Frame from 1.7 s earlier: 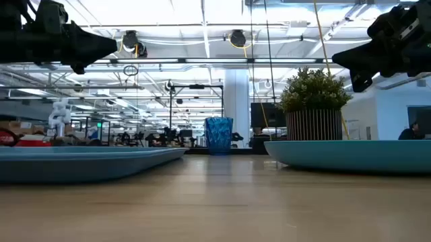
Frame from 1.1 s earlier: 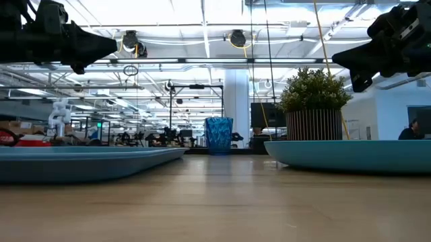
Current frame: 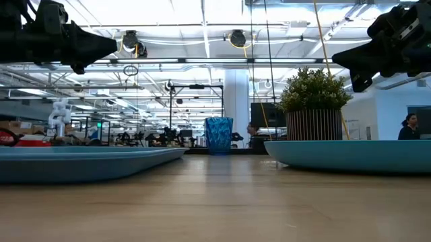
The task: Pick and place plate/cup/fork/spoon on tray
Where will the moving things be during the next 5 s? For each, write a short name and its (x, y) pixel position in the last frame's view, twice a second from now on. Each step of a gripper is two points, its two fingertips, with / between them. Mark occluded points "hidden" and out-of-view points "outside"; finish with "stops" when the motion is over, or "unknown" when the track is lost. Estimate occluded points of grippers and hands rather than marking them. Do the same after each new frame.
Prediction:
round teal plate: (374, 156) (374, 156) (374, 156) (374, 156) (374, 156) (374, 156) (374, 156) (371, 156) (366, 156) stops
robot's left gripper: (117, 47)/(117, 43) (117, 47)/(117, 42) (117, 47)/(116, 42) (114, 32)/(113, 26) (118, 28)/(120, 23) (137, 54)/(138, 52) (152, 60)/(151, 58) (153, 62)/(152, 61) (153, 63)/(152, 61) (152, 64)/(151, 62) (150, 65)/(149, 64)
robot's right gripper: (333, 64)/(333, 64) (333, 64)/(333, 64) (333, 63)/(333, 63) (329, 27)/(329, 29) (289, 43)/(291, 44) (309, 81)/(307, 82) (380, 114)/(384, 115) (406, 142)/(412, 141) (397, 130)/(404, 131) (385, 140)/(393, 141) (372, 151)/(377, 151)

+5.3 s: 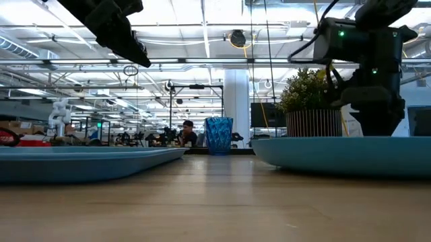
round teal plate: (364, 155) (306, 133) (237, 100) (166, 109) (93, 99) (71, 119) (71, 140) (77, 144) stops
robot's left gripper: (150, 66)/(149, 64) (150, 66)/(149, 64) (155, 52)/(153, 51) (133, 2)/outside (120, 4)/outside (121, 17)/(119, 11) (121, 18)/(119, 12) (119, 27)/(117, 21) (119, 27)/(117, 20) stops
robot's right gripper: (376, 155)/(376, 155) (320, 125)/(320, 125) (256, 83)/(256, 83) (195, 93)/(195, 93) (151, 92)/(151, 92) (140, 115)/(140, 115) (137, 118)/(143, 121) (162, 133)/(169, 135) (172, 117)/(174, 116) (186, 138)/(188, 136) (165, 131)/(168, 130)

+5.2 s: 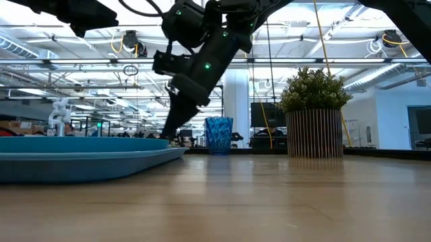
round teal plate: (77, 146) (77, 146) (75, 146) (72, 145) (72, 144) (73, 146) (70, 146) (67, 146) stops
robot's left gripper: (119, 24)/(118, 18) (119, 27)/(117, 20) (119, 25)/(117, 18) (119, 26)/(117, 19) (119, 27)/(117, 20) (118, 28)/(116, 22) (119, 27)/(117, 20) (119, 27)/(117, 21) (118, 28)/(116, 22) (118, 30)/(116, 25) (117, 33)/(115, 28)
robot's right gripper: (166, 132)/(169, 130) (181, 132)/(183, 131) (169, 133)/(173, 134) (157, 132)/(163, 134) (149, 131)/(156, 133) (170, 133)/(175, 133) (162, 133)/(168, 134) (155, 134)/(162, 137) (189, 105)/(192, 106) (202, 135)/(196, 131) (191, 147)/(181, 138)

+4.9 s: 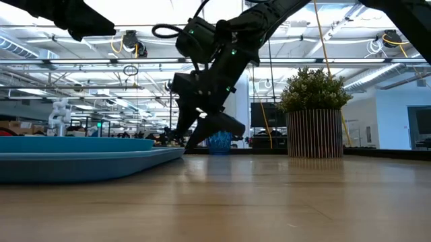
round teal plate: (65, 146) (65, 146) (76, 146) (125, 142) (162, 135) (177, 136) (199, 138) (208, 138) (217, 138) (219, 141) (221, 144)
light blue rectangular tray: (67, 163) (67, 163) (74, 162) (109, 155) (137, 141) (155, 142) (183, 145) (199, 146) (215, 146) (215, 153) (215, 159)
robot's left gripper: (117, 33)/(115, 28) (116, 34)/(115, 29) (116, 36)/(114, 30) (116, 36)/(114, 30) (118, 31)/(116, 25) (116, 36)/(114, 30) (113, 36)/(109, 28) (109, 38)/(104, 30) stops
robot's right gripper: (188, 146)/(180, 137) (187, 157)/(177, 147) (195, 160)/(192, 157) (236, 148)/(234, 147) (248, 132)/(246, 131) (266, 131)/(264, 130) (286, 127)/(284, 127) (295, 131)/(293, 132) (290, 124)/(287, 125) (304, 127)/(295, 130) (356, 123)/(368, 119)

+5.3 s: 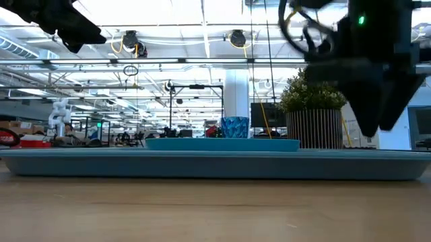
round teal plate: (222, 146) (219, 146) (216, 146) (206, 146) (207, 146) (211, 146) stops
light blue rectangular tray: (215, 163) (212, 164) (208, 164) (200, 165) (201, 165) (205, 165) stops
robot's left gripper: (106, 43)/(100, 35) (103, 47)/(98, 39) (103, 46)/(97, 38) (102, 47)/(97, 38) (102, 47)/(97, 39) (102, 47)/(96, 39) (103, 49)/(98, 41) (123, 61)/(118, 57) (123, 79)/(123, 74) (124, 113)/(125, 111) (129, 138)/(130, 138)
robot's right gripper: (367, 129)/(382, 124) (378, 165)/(394, 160) (375, 166)/(387, 162) (371, 171)/(387, 168) (380, 171)/(398, 169) (352, 119)/(373, 121) (287, 80)/(301, 84) (255, 85)/(263, 85) (260, 109)/(265, 109) (289, 123)/(287, 123) (281, 135)/(281, 134)

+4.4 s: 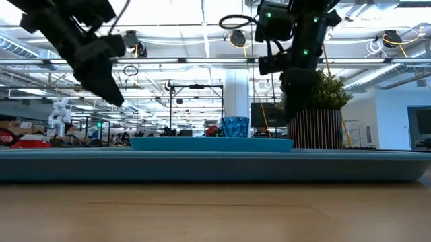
robot's left gripper: (123, 106)/(124, 103) (129, 135)/(131, 136) (129, 140)/(129, 139) (127, 143)/(127, 142) (128, 143)/(128, 142) (125, 158)/(124, 159) (135, 158)/(135, 159) stops
robot's right gripper: (286, 121)/(286, 120) (279, 133)/(279, 131) (281, 139)/(281, 139) (288, 141)/(285, 141) (285, 159)/(282, 157) (283, 159)/(282, 158) (288, 160)/(287, 159) stops

